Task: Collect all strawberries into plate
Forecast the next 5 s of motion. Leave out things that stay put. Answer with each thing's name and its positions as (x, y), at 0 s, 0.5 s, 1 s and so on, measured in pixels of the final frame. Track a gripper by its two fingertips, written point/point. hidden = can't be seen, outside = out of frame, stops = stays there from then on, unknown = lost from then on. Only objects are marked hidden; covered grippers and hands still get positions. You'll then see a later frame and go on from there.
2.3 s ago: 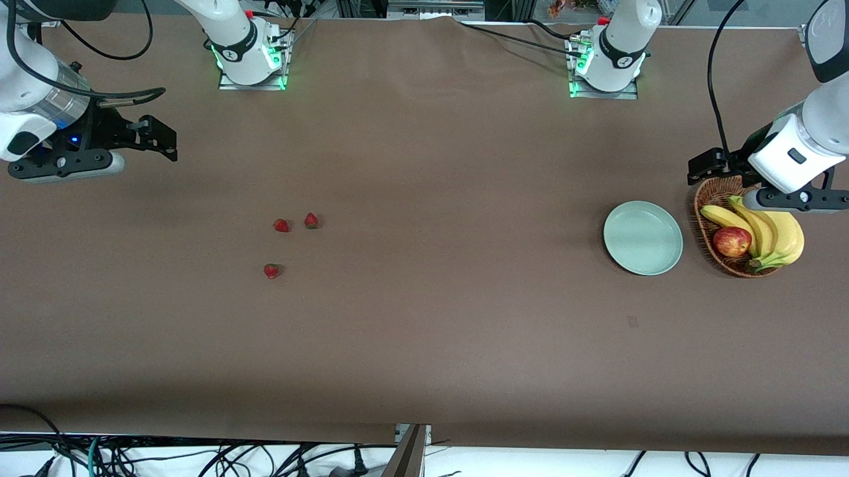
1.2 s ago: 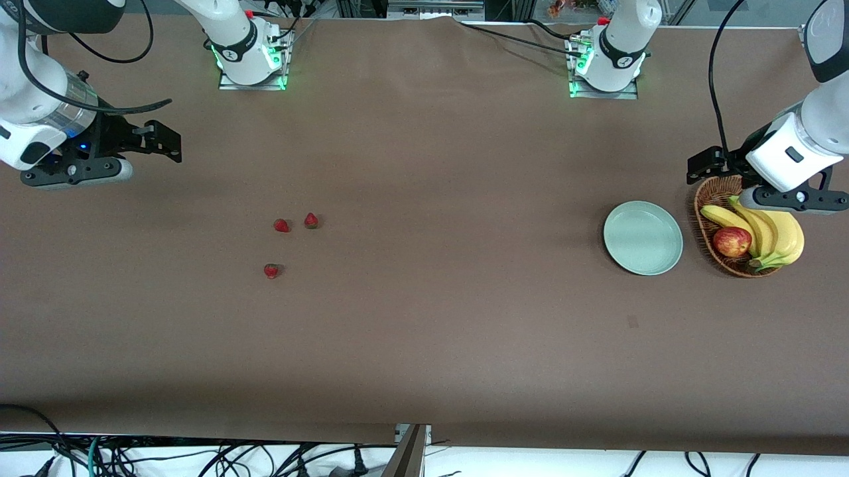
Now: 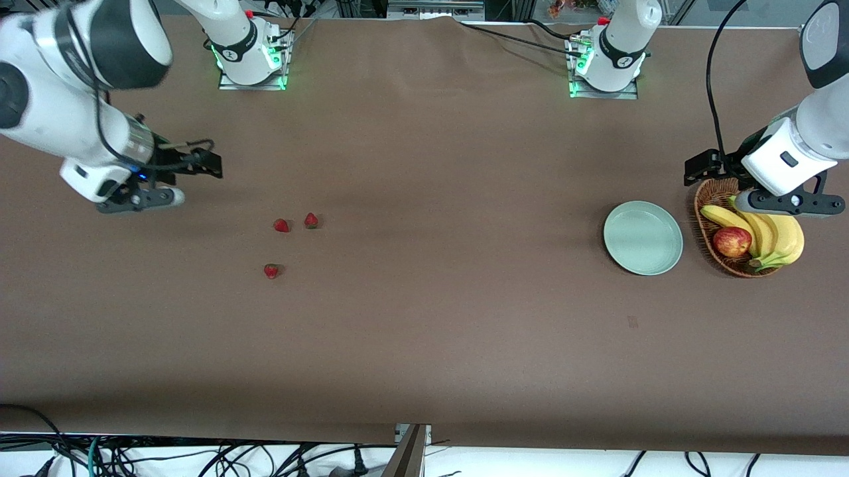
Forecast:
red strawberry: (281, 225) (281, 225) (281, 225) (286, 224) (305, 218) (324, 212) (382, 210) (450, 210) (507, 214) (518, 237) (518, 238)
robot's left gripper: (686, 181)/(736, 185) (686, 182)/(735, 186) (686, 182)/(735, 186) (686, 182)/(735, 186) (686, 182)/(735, 186) (686, 182)/(735, 186) (686, 182)/(735, 186) (685, 183)/(734, 187) (684, 185)/(734, 189) (678, 196)/(726, 199) (641, 206)/(685, 210)
robot's right gripper: (178, 182)/(221, 176) (232, 222)/(269, 216) (258, 233)/(290, 227) (267, 229)/(293, 224) (275, 228)/(286, 226) (304, 222)/(316, 221) (404, 206)/(416, 208) (484, 212)/(494, 216) (492, 215)/(507, 220) (476, 217)/(502, 229) (403, 217)/(435, 227)

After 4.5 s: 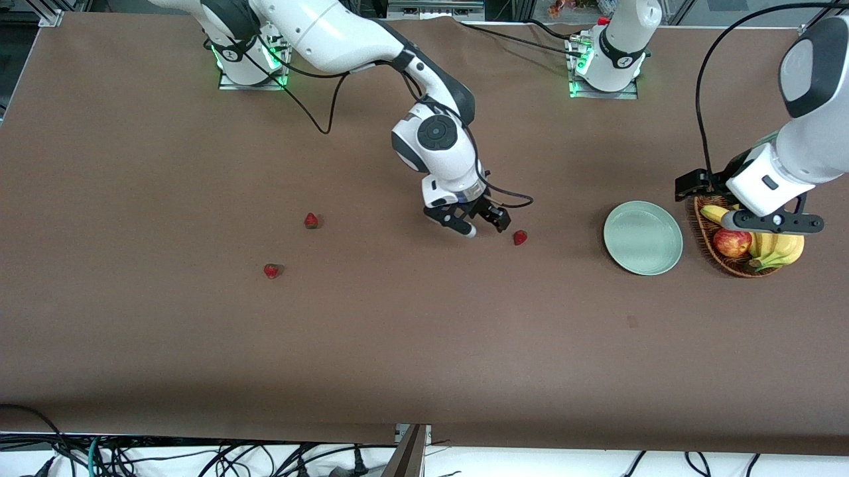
red strawberry: (519, 237) (518, 238) (518, 239) (517, 240) hidden hidden hidden (647, 238) (665, 232) (665, 226) (649, 222)
robot's left gripper: (678, 196)/(725, 200) (640, 207)/(683, 211) (542, 220)/(580, 219) (506, 235)/(540, 231) (501, 238)/(533, 233) (510, 239)/(522, 237) (524, 249)/(536, 246) (610, 240)/(623, 239) (668, 228)/(680, 229) (659, 220)/(671, 222) (657, 224)/(689, 228)
robot's right gripper: (475, 217)/(501, 229) (401, 217)/(433, 227) (322, 220)/(355, 226) (293, 222)/(324, 224) (293, 219)/(322, 220) (294, 221)/(321, 222) (298, 223)/(318, 223) (303, 224)/(315, 224) (348, 219)/(360, 220) (410, 217)/(423, 220) (471, 225)/(481, 231)

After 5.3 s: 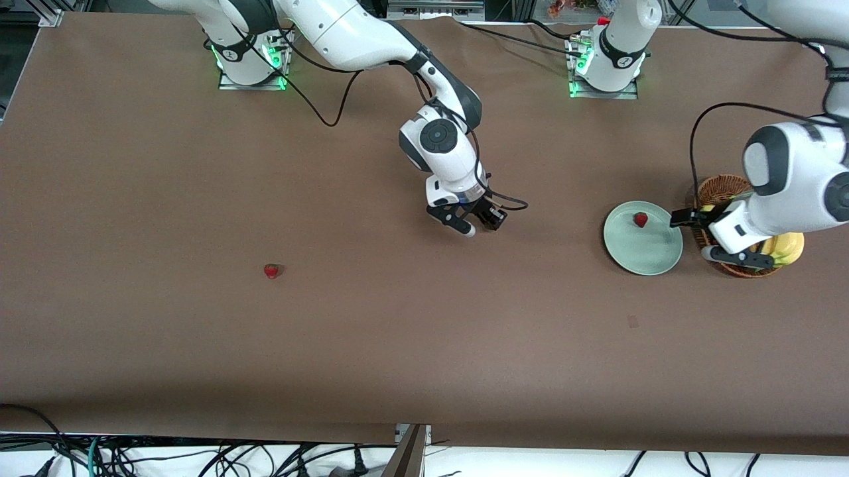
robot's left gripper: (672, 224)/(709, 230) (661, 223)/(699, 228) (606, 222)/(645, 223) (545, 236)/(582, 231) (520, 259)/(553, 253) (525, 262)/(547, 257) (534, 261)/(546, 258) (606, 261)/(620, 258) (654, 255)/(666, 255) (638, 244)/(650, 243) (633, 243)/(662, 243)
robot's right gripper: (485, 222)/(495, 228) (488, 220)/(509, 233) (429, 231)/(458, 245) (326, 237)/(360, 241) (266, 250)/(298, 247) (252, 258)/(282, 254) (250, 272)/(280, 267) (260, 273)/(276, 270) (296, 259)/(308, 258) (389, 230)/(400, 232) (465, 229)/(478, 235)

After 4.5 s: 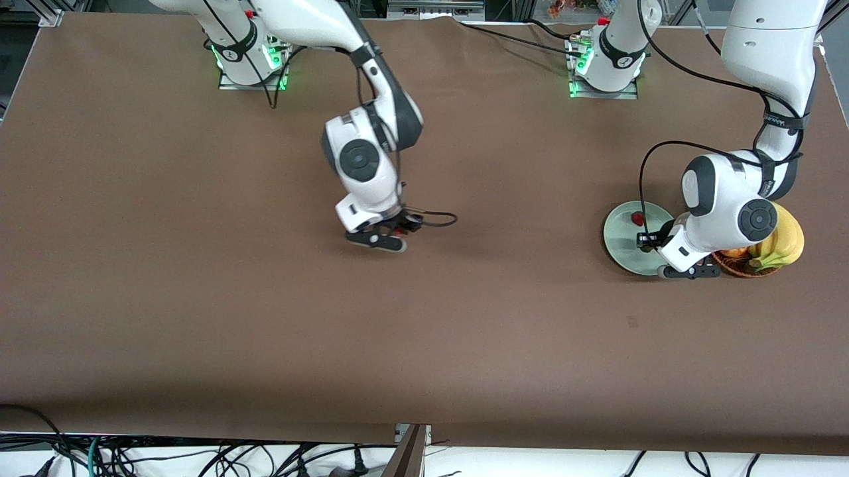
robot's left gripper: (638, 244)/(650, 243) (633, 243)/(662, 243) (641, 238)/(677, 239) (606, 237)/(642, 235) (528, 230)/(562, 224) (499, 234)/(531, 226) (498, 233)/(523, 225) (500, 229)/(511, 225) (528, 242)/(540, 239) (614, 240)/(626, 239) (620, 234)/(632, 234)
robot's right gripper: (391, 229)/(402, 232) (466, 229)/(479, 235) (479, 229)/(501, 242) (439, 232)/(466, 245) (358, 230)/(393, 238) (280, 214)/(319, 217) (207, 183)/(252, 183) (161, 153)/(207, 153) (146, 157)/(194, 156) (131, 159)/(181, 158) (125, 169)/(176, 168)

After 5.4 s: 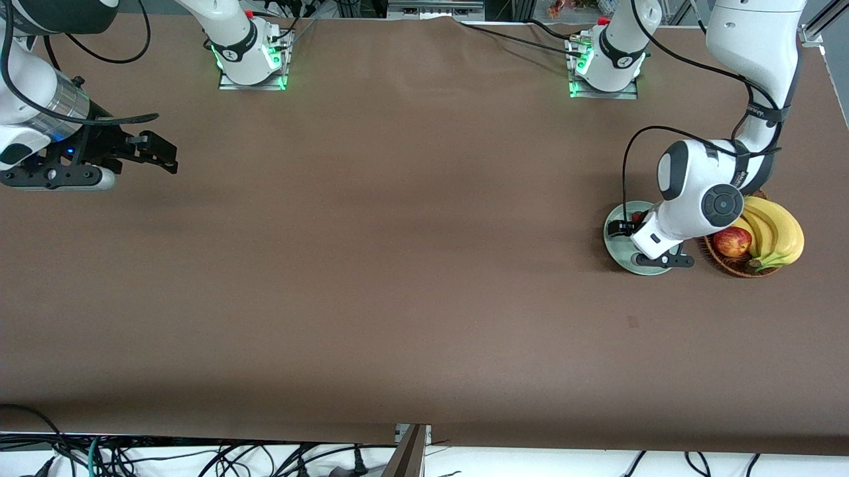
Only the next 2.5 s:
robot's left gripper: (613, 234)/(643, 235) (634, 226)/(673, 228) (663, 204)/(708, 208) (682, 197)/(729, 200) (685, 194)/(733, 198) (694, 194)/(744, 198)

